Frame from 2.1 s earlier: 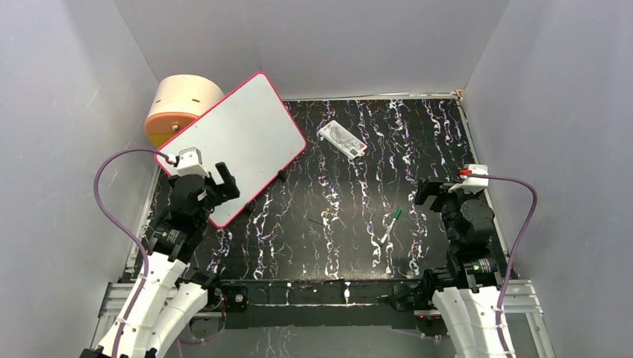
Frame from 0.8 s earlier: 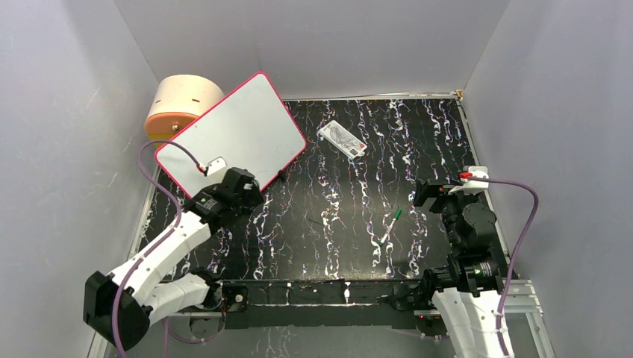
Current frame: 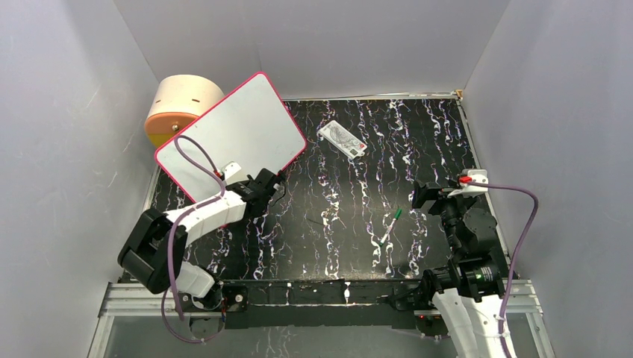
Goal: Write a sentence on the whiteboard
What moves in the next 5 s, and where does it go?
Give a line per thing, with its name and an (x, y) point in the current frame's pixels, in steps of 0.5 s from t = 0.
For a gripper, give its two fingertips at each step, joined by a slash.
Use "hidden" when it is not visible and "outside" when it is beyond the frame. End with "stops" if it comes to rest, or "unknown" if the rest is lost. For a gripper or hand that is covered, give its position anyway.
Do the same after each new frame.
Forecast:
red-framed whiteboard: (234, 149) (234, 149) (238, 147) (268, 152) (297, 156) (322, 160) stops
robot's left gripper: (242, 207)/(253, 199) (245, 208)/(249, 205) (248, 208)/(251, 206) (271, 213)/(275, 211) (295, 216)/(299, 215) (302, 218)/(307, 217) (305, 221)/(315, 219) (287, 209)/(316, 206) (262, 168)/(294, 172) (237, 161)/(269, 162) (221, 170)/(252, 169)
robot's right gripper: (416, 179)/(449, 178) (416, 179)/(449, 178) (417, 179)/(450, 179) (420, 179)/(454, 178) (421, 179)/(454, 179) (420, 180)/(453, 180) (420, 176)/(453, 177) (404, 183)/(433, 185) (402, 196)/(431, 204) (392, 207)/(419, 216) (381, 223)/(402, 230)

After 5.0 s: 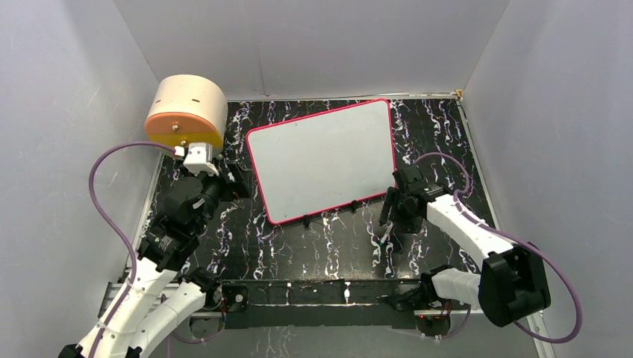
white marker: (390, 228) (389, 228) (389, 228) (381, 224) (358, 212) (332, 207) (315, 206) (311, 203) (311, 202) (313, 198) (318, 189)
green marker cap: hidden hidden hidden hidden (333, 189) (319, 193) (300, 195) (295, 192) (294, 192) hidden hidden
robot's left gripper: (221, 170)/(252, 168) (217, 169)/(248, 166) (217, 169)/(247, 166) (234, 178)/(262, 176) (261, 189)/(284, 184) (275, 194)/(295, 184) (286, 193)/(297, 185) (293, 194)/(299, 190) (294, 193)/(296, 191) (296, 191)/(298, 189) (300, 184)/(300, 182)
robot's right gripper: (381, 223)/(402, 230) (385, 230)/(395, 234) (389, 234)/(391, 235) (387, 233)/(387, 233) (360, 215)/(360, 215) (333, 211)/(333, 211) (321, 209)/(321, 209) (313, 207)/(313, 207) (308, 208)/(312, 200) (316, 201)/(333, 186) (326, 193)/(338, 187)

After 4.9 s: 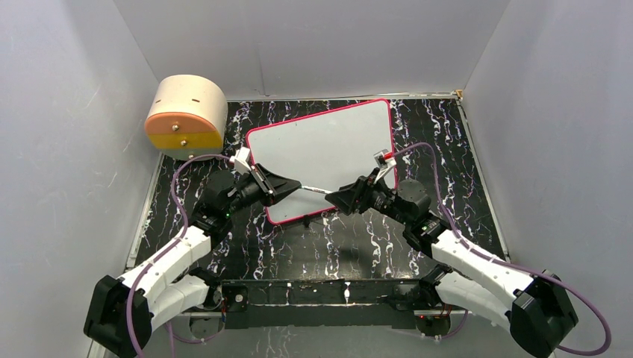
white marker: (318, 190) (319, 186) (320, 187) (321, 186) (322, 187) (325, 192) (330, 197) (345, 195) (360, 194) (372, 193) (380, 192)
robot's left gripper: (299, 184)/(300, 183) (303, 181)/(303, 179) (307, 182)/(308, 181) (308, 181)/(309, 179) (309, 181)/(310, 179) (310, 181)/(310, 179) (303, 178)/(304, 176) (297, 185)/(299, 184) (301, 219)/(304, 219) (307, 241)/(310, 242) (310, 245)/(313, 247)
robot's right gripper: (326, 194)/(339, 188) (320, 189)/(326, 186) (320, 186)/(323, 184) (322, 185)/(323, 184) (322, 187)/(323, 186) (325, 188)/(325, 188) (331, 200)/(332, 199) (344, 205)/(345, 204) (362, 195)/(364, 194) (371, 194)/(374, 194) (379, 193)/(381, 192)

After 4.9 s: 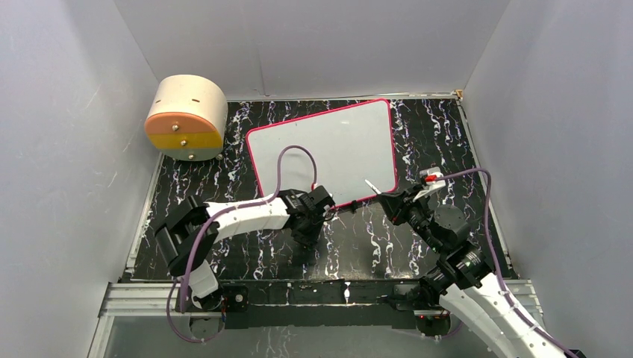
white marker: (379, 193) (385, 190) (391, 187) (392, 176) (381, 166) (368, 168) (357, 164) (343, 166) (322, 176) hidden hidden
robot's left gripper: (309, 245)/(313, 246) (308, 241)/(315, 245) (300, 225)/(324, 234) (290, 184)/(317, 192) (254, 141)/(282, 144) (233, 127)/(252, 123) (247, 130)/(258, 128) (259, 137)/(262, 136) (264, 144)/(264, 145) (265, 151)/(265, 152) (264, 153)/(265, 153)
robot's right gripper: (378, 194)/(380, 193) (385, 191)/(388, 191) (392, 189)/(395, 188) (393, 179)/(396, 178) (381, 168)/(384, 167) (367, 169)/(369, 167) (356, 164)/(359, 163) (343, 167)/(345, 165) (323, 177)/(326, 175) (297, 180)/(300, 177) (283, 171)/(286, 169)

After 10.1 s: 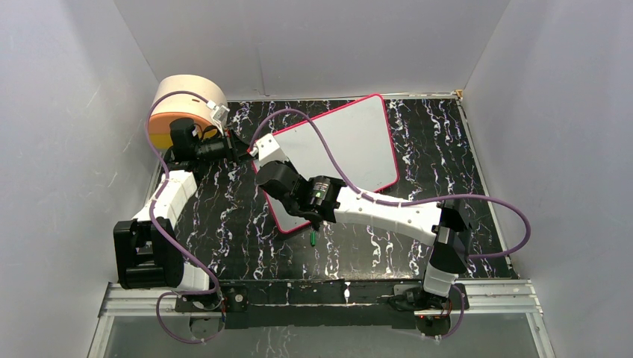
robot's right gripper: (280, 175)/(283, 173) (280, 175)/(283, 173) (281, 174)/(284, 172) (286, 173)/(289, 171) (291, 171)/(294, 169) (288, 167)/(291, 166) (288, 165)/(291, 163) (288, 164)/(291, 163) (290, 168)/(293, 166) (292, 174)/(295, 172) (293, 177)/(296, 175)

